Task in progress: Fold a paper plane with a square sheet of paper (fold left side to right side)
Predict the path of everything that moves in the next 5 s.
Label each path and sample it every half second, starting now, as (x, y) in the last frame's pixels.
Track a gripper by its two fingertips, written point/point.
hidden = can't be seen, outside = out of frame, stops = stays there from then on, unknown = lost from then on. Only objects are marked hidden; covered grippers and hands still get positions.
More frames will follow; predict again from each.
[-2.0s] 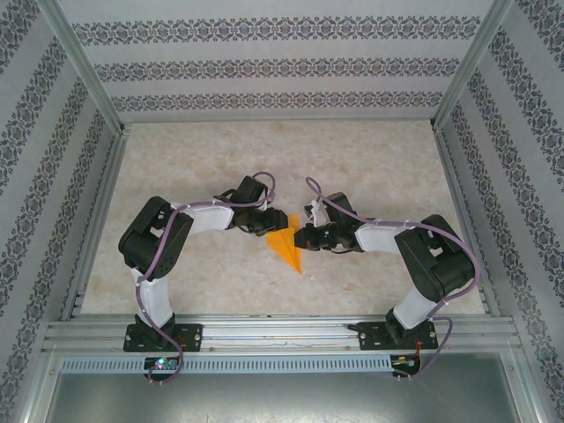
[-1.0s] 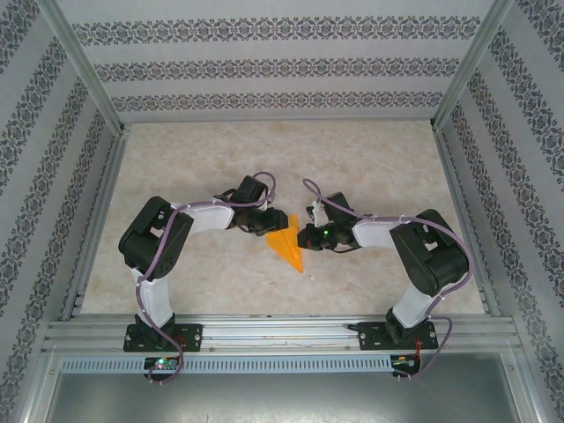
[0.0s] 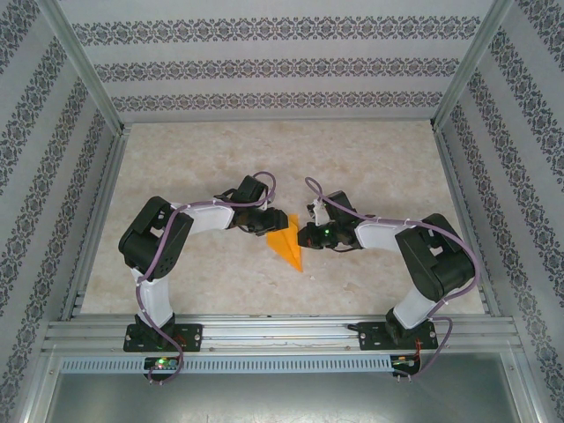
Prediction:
robot's left gripper: (276, 230)/(286, 227) (276, 230)/(286, 227) (276, 230)/(286, 227) (276, 230)/(287, 227) (274, 227)/(286, 224) (287, 232)/(288, 232) stops
robot's right gripper: (297, 241)/(297, 241) (296, 244)/(296, 244) (297, 245)/(297, 245) (297, 245)/(297, 245) (296, 246)/(296, 246) (296, 246)/(296, 246) (296, 246)/(296, 246) (296, 245)/(297, 245) (298, 235)/(303, 236) (289, 258)/(290, 258) (291, 263)/(291, 263)

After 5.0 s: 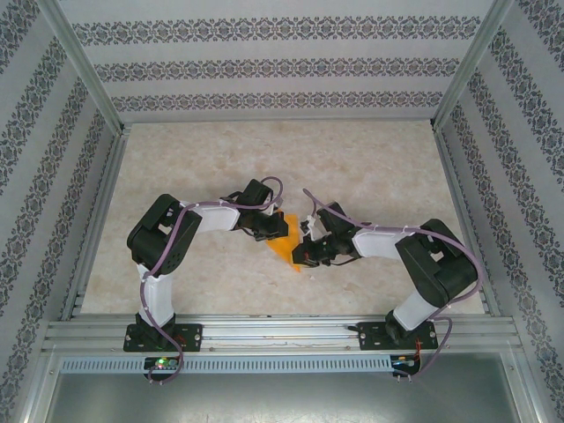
robot's right gripper: (291, 263)/(291, 263) (293, 267)/(293, 267) (294, 267)/(294, 267) (294, 268)/(294, 268) (295, 270)/(295, 270) (303, 281)/(303, 281) (297, 260)/(297, 260) stops

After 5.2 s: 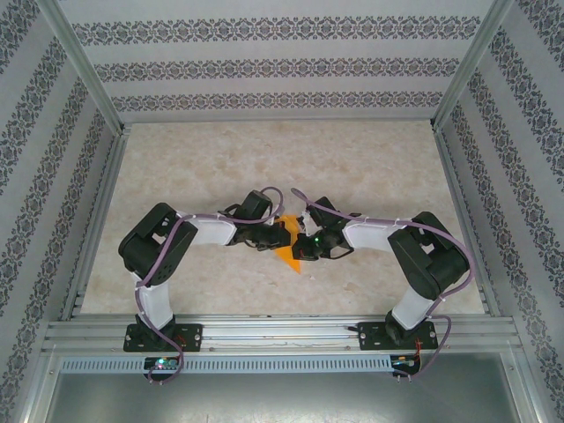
orange folded paper: (285, 241) (285, 241) (283, 239) (282, 236) (280, 233) stops
robot's left gripper: (291, 244)/(291, 244) (291, 243)/(291, 243) (286, 238)/(287, 238) (281, 228)/(281, 228) (278, 220)/(278, 220) (275, 212)/(275, 212) (271, 203)/(272, 203) (257, 203)/(257, 203) (284, 217)/(284, 217) stops

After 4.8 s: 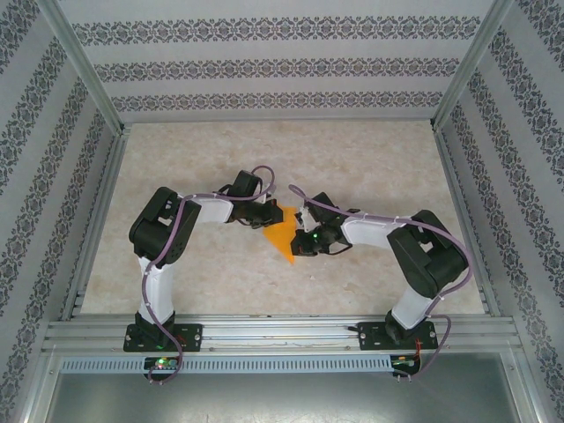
robot's left gripper: (283, 221)/(283, 221) (283, 221)/(283, 221) (283, 221)/(283, 221) (283, 221)/(283, 221) (283, 221)/(283, 221) (283, 221)/(283, 221) (283, 221)/(283, 221) (280, 219)/(283, 218) (280, 212)/(283, 211) (273, 213)/(278, 212) (252, 210)/(263, 209)
robot's right gripper: (293, 253)/(293, 253) (284, 242)/(284, 242) (282, 240)/(282, 240) (283, 240)/(283, 240) (283, 248)/(283, 248) (288, 256)/(288, 256) (290, 257)/(290, 257) (288, 250)/(289, 250) (287, 260)/(287, 260) (287, 260)/(287, 260) (290, 228)/(300, 229)

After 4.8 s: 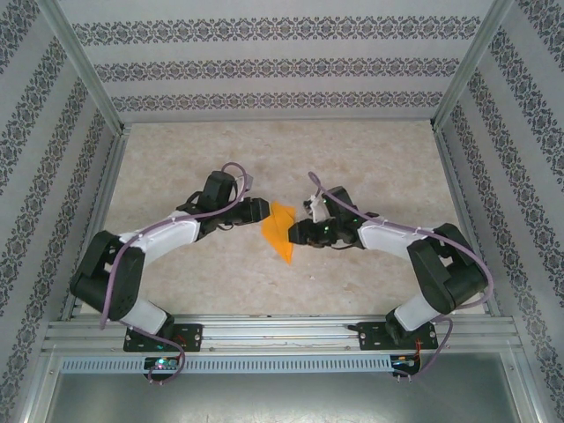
orange folded paper: (279, 230) (279, 230) (282, 216) (287, 193) (276, 187) (267, 189) (275, 183) stops
robot's left gripper: (261, 212)/(270, 211) (241, 213)/(254, 211) (240, 210)/(253, 208) (244, 195)/(254, 195) (260, 185)/(264, 190) (268, 187)/(271, 190) (269, 186)/(269, 186) (268, 182)/(268, 182) (270, 182)/(270, 182) (271, 182)/(271, 183) (262, 184)/(267, 187)
robot's right gripper: (287, 239)/(296, 241) (287, 228)/(295, 229) (286, 226)/(287, 226) (294, 196)/(294, 196) (289, 189)/(289, 189) (281, 191)/(281, 191) (283, 188)/(283, 187) (301, 188)/(308, 179) (282, 206)/(289, 199) (282, 194)/(284, 191) (287, 193)/(287, 193)

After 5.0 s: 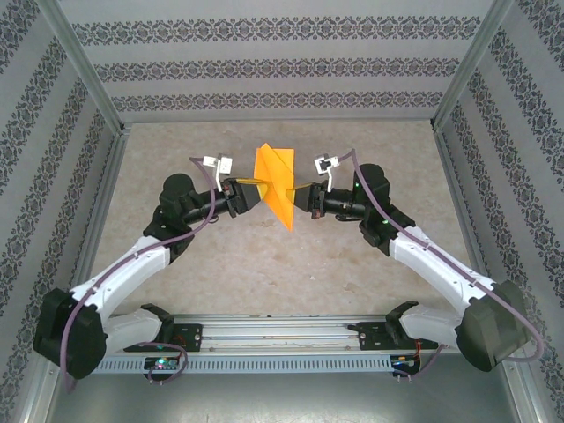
orange folded paper: (275, 182) (285, 196) (292, 210) (296, 218) (296, 219) (295, 219) (295, 219) (296, 220) (294, 232) (291, 241) (290, 244)
robot's left gripper: (263, 184)/(267, 187) (215, 186)/(226, 188) (197, 190)/(209, 190) (200, 191)/(212, 191) (210, 196)/(225, 194) (244, 216)/(258, 211) (273, 214)/(281, 208) (280, 210)/(280, 210) (281, 215)/(281, 215) (281, 226)/(281, 226) (280, 229)/(280, 229)
robot's right gripper: (287, 193)/(287, 193) (291, 204)/(291, 204) (298, 214)/(298, 214) (288, 234)/(296, 227) (293, 223)/(315, 214) (323, 218)/(350, 224) (330, 215)/(354, 224) (333, 212)/(354, 223) (321, 221)/(335, 227) (300, 236)/(309, 236) (299, 225)/(303, 224)

